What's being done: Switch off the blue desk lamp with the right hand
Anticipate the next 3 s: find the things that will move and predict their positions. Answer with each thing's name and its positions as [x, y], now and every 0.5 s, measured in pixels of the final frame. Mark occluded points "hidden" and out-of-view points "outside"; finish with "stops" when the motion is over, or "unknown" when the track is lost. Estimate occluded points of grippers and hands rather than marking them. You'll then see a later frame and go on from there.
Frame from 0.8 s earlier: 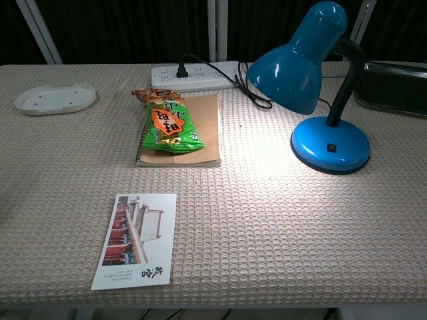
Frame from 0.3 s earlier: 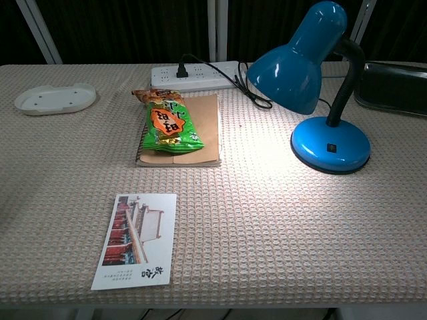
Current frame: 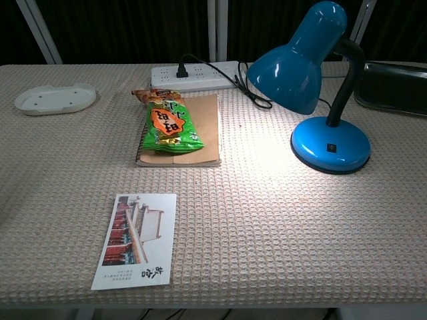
robot's right hand: outside outside outside [414, 174] [384, 183] [384, 182] [383, 188]

